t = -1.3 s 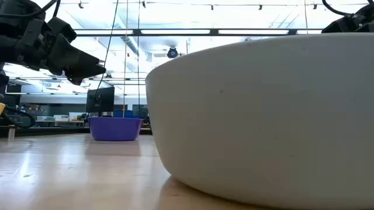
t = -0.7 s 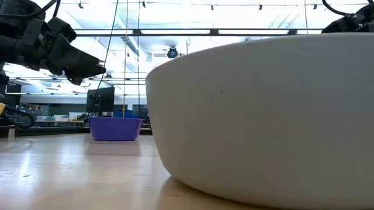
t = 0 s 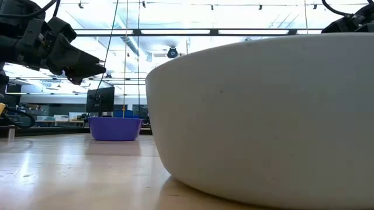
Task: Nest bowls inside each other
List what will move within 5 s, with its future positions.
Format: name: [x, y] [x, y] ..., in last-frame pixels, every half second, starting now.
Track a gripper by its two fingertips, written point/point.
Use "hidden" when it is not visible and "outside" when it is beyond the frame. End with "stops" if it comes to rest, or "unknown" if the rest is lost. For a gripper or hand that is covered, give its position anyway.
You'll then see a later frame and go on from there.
robot's left gripper: [105, 69]/[98, 60] [105, 69]/[98, 60] [105, 69]/[98, 60] [107, 62]/[103, 53] [107, 62]/[102, 51] [108, 65]/[106, 57] [107, 70]/[107, 65] [107, 71]/[107, 66] stops
robot's right gripper: [298, 52]/[290, 58] [298, 52]/[290, 59] [298, 52]/[290, 59] [294, 40]/[287, 47] [298, 5]/[290, 15] [284, 59]/[284, 63] [282, 82]/[282, 89] [265, 106]/[266, 108] [269, 120]/[271, 122] [268, 130]/[268, 130] [258, 114]/[258, 114]

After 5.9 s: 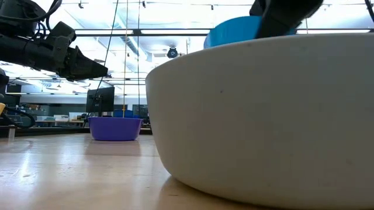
blue bowl: [251, 48] [251, 27] [266, 41] hidden hidden hidden hidden hidden hidden hidden hidden
robot's left gripper: [106, 74]/[106, 70] [106, 74]/[106, 70] [106, 80]/[107, 76] stops
robot's right gripper: [253, 36]/[253, 36] outside [280, 14]/[279, 15] [282, 18]/[261, 49] [220, 76]/[214, 85] [199, 104]/[198, 104] [202, 110]/[202, 112] [200, 127]/[201, 127] [212, 123]/[212, 123] [233, 55]/[233, 55] outside

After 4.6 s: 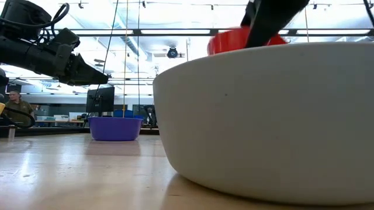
red bowl: [248, 54] [251, 28] [267, 48] [283, 67] hidden hidden hidden hidden hidden hidden hidden
purple bowl: [115, 128] [115, 128] [115, 128] [115, 128] [115, 128] [115, 128] [115, 128] [117, 128] [131, 123] [164, 79] [217, 22]
robot's right gripper: [245, 38]/[245, 38] outside outside [326, 50]/[318, 57] outside/[274, 51] [170, 31]/[169, 45] [138, 82]/[140, 87] [125, 111]/[127, 111] [129, 125]/[129, 124] [150, 66]/[150, 66] outside

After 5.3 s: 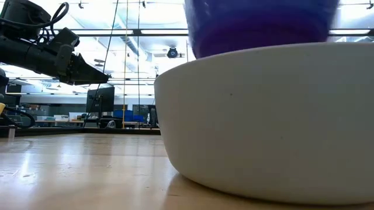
purple bowl: [261, 21] [288, 48] [291, 67] hidden hidden hidden hidden hidden hidden hidden hidden
robot's right gripper: outside [293, 22]/[293, 23] [296, 52]/[274, 68] outside/[242, 23] outside/[245, 35] outside outside [267, 39]/[266, 50] outside [326, 11]/[308, 24] [329, 33]/[310, 41]

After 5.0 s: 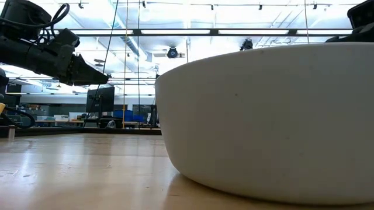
yellow bowl: [1, 109] [1, 109] [1, 109] [1, 109] [1, 109] [1, 109] [1, 109] [3, 102] [13, 68] [107, 35] [191, 28]
robot's left gripper: [106, 82]/[107, 79] [106, 81]/[107, 79] [106, 82]/[107, 79] [106, 83]/[107, 80] [102, 93]/[97, 85] [58, 108]/[42, 93] [7, 95]/outside outside [12, 91]/[12, 91] [143, 18]/[143, 18] [206, 32]/[206, 32]
robot's right gripper: [329, 33]/[310, 41] [292, 53]/[287, 56] [293, 52]/[288, 55] [295, 48]/[289, 51] [304, 46]/[293, 54] stops

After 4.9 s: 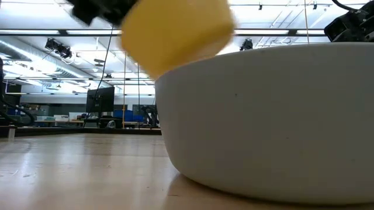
large white bowl: [279, 122] [279, 122] [275, 122] [251, 121] stops
yellow bowl: [178, 30] [247, 20] [240, 47] [213, 63] [215, 82] [215, 86] stops
robot's left gripper: [193, 33]/[193, 33] [248, 20]/[248, 20] [247, 55]/[247, 55] [233, 75]/[233, 75] [245, 72]/[239, 61] [243, 41]/[229, 22] outside [100, 32]/[78, 16] [77, 43]/[48, 29] [92, 67]/[75, 58] [91, 43]/[77, 32]
robot's right gripper: [303, 45]/[293, 55] [303, 48]/[293, 57] [303, 49]/[293, 58] [303, 49]/[293, 58] [303, 49]/[292, 58] [303, 49]/[292, 58] [302, 52]/[293, 62] [302, 55]/[292, 64] stops

